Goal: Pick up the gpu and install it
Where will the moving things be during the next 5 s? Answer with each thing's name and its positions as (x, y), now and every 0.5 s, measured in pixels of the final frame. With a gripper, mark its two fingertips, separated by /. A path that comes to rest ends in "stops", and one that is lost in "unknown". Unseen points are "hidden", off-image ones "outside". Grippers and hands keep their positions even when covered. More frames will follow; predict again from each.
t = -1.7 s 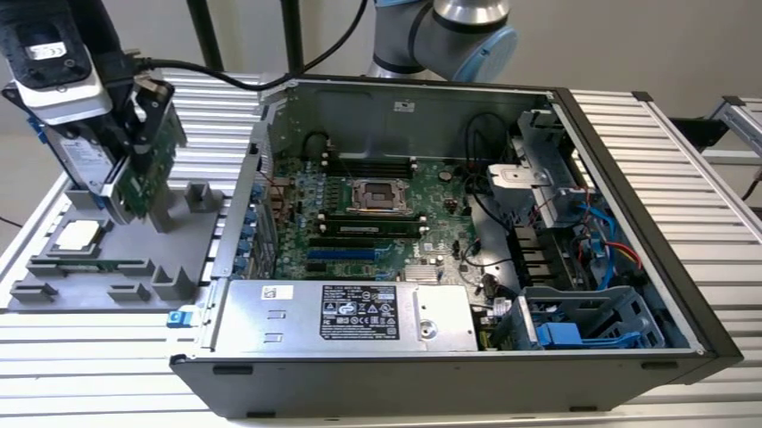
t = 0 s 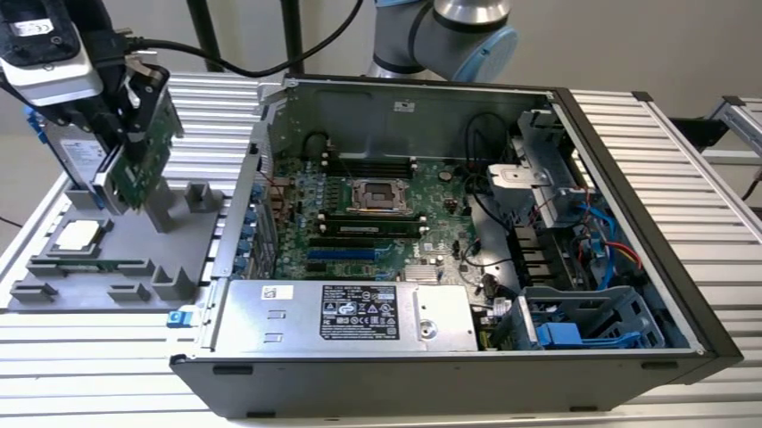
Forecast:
green graphics card: (138, 156) (136, 152) (135, 149) (133, 145) (131, 142) (129, 138) (128, 135) (126, 131) (124, 127) (122, 123) (120, 119)
gripper: (130, 156)/(130, 156) (128, 153)/(128, 153) (127, 150)/(127, 150) (125, 146)/(125, 146) (123, 143)/(123, 143) (121, 140)/(121, 140) (120, 137)/(120, 137) (118, 134)/(118, 134) (116, 130)/(116, 130) (114, 126)/(114, 126) (112, 122)/(112, 122)

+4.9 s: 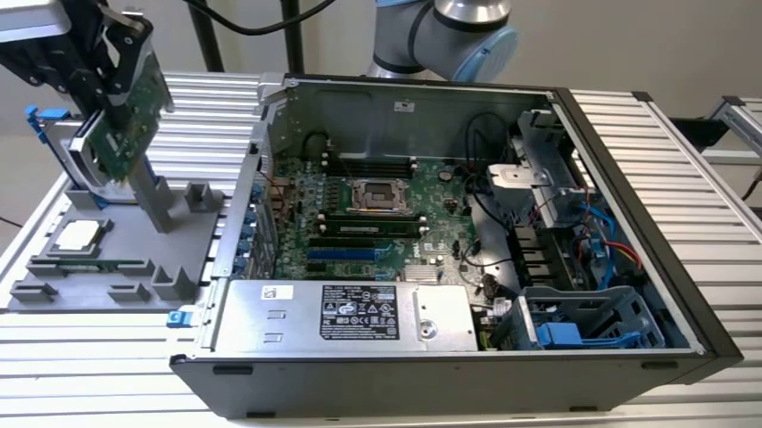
green graphics card: (120, 120) (119, 117) (117, 113) (115, 110) (113, 106) (113, 106) (115, 106) (117, 106) (121, 106) (126, 107) (132, 107)
gripper: (112, 123)/(112, 123) (110, 118)/(110, 118) (107, 114)/(107, 114) (106, 110)/(106, 110) (105, 108)/(105, 108) (105, 108)/(105, 108) (105, 108)/(105, 108) (111, 108)/(111, 108) (114, 108)/(114, 108) (119, 108)/(119, 108) (125, 109)/(125, 109)

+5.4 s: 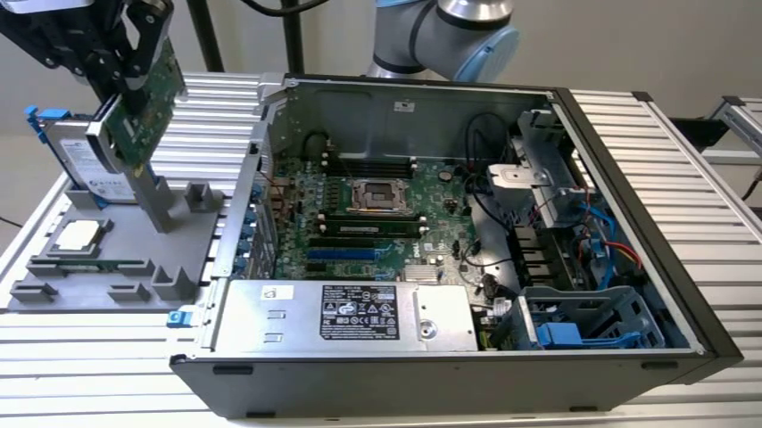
green graphics card: (137, 107) (144, 107) (150, 108) (157, 108) (164, 109) (171, 109) (177, 110) (184, 110) (191, 111) (197, 112) (204, 112)
gripper: (129, 109)/(129, 109) (136, 109)/(136, 109) (144, 109)/(144, 109) (151, 109)/(151, 109) (159, 110)/(159, 110) (166, 110)/(166, 110) (174, 110)/(174, 110) (181, 110)/(181, 110) (188, 111)/(188, 111) (194, 111)/(194, 111) (201, 111)/(201, 111)

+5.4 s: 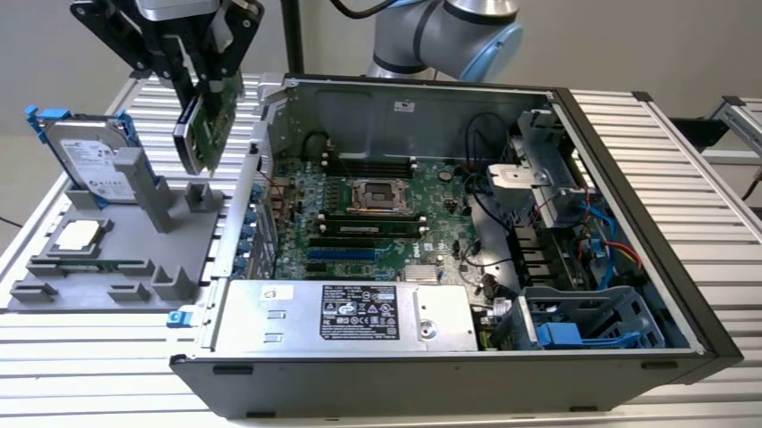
green graphics card: (208, 112) (214, 112) (219, 113) (224, 113) (228, 113) (233, 113) (237, 114) (242, 114) (247, 114) (252, 114) (257, 115)
gripper: (206, 111)/(206, 111) (211, 111)/(211, 111) (216, 111)/(216, 111) (221, 111)/(221, 111) (226, 112)/(226, 112) (231, 112)/(231, 112) (236, 112)/(236, 112) (241, 112)/(241, 112) (246, 112)/(246, 112) (252, 112)/(252, 112) (258, 112)/(258, 112)

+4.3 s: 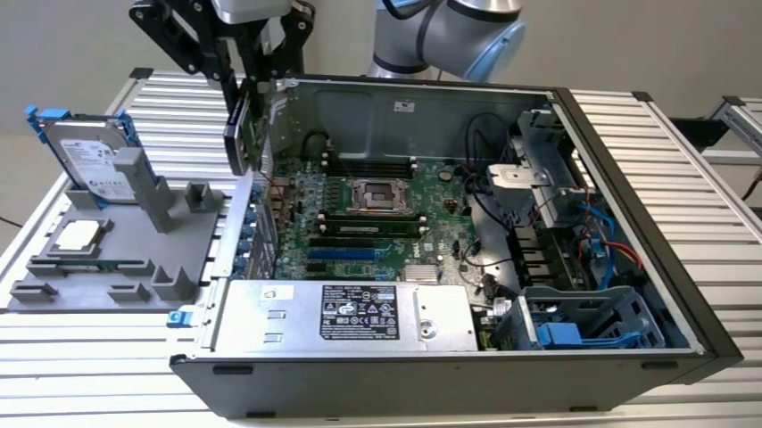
green graphics card: (250, 114) (255, 115) (261, 115) (267, 115) (272, 116) (277, 117) (283, 117) (289, 117) (295, 117) (301, 117) (307, 118)
gripper: (250, 112)/(250, 112) (256, 112)/(256, 112) (262, 113)/(262, 113) (268, 113)/(268, 113) (274, 113)/(274, 113) (280, 113)/(280, 113) (286, 113)/(286, 113) (292, 113)/(292, 113) (298, 114)/(298, 114) (304, 114)/(304, 114) (310, 114)/(310, 114)

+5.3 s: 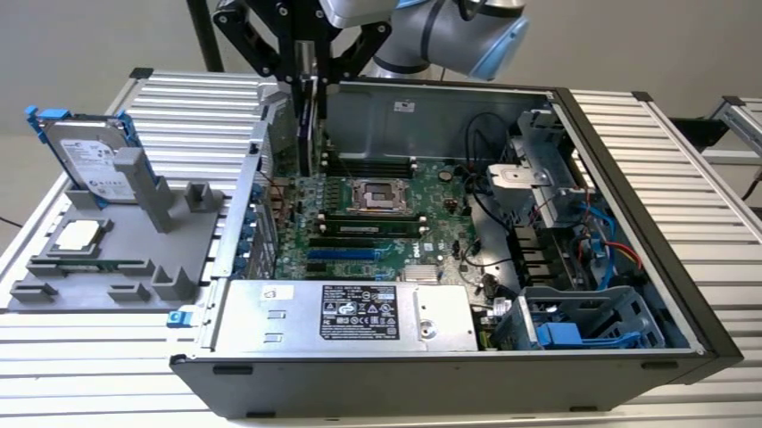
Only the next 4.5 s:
green graphics card: (311, 118) (317, 118) (323, 118) (329, 118) (336, 119) (342, 119) (348, 119) (354, 119) stops
gripper: (313, 114)/(313, 114) (319, 114)/(319, 114) (325, 114)/(325, 114) (331, 115)/(331, 115) (337, 115)/(337, 115) (343, 115)/(343, 115) (348, 115)/(348, 115) (354, 115)/(354, 115) stops

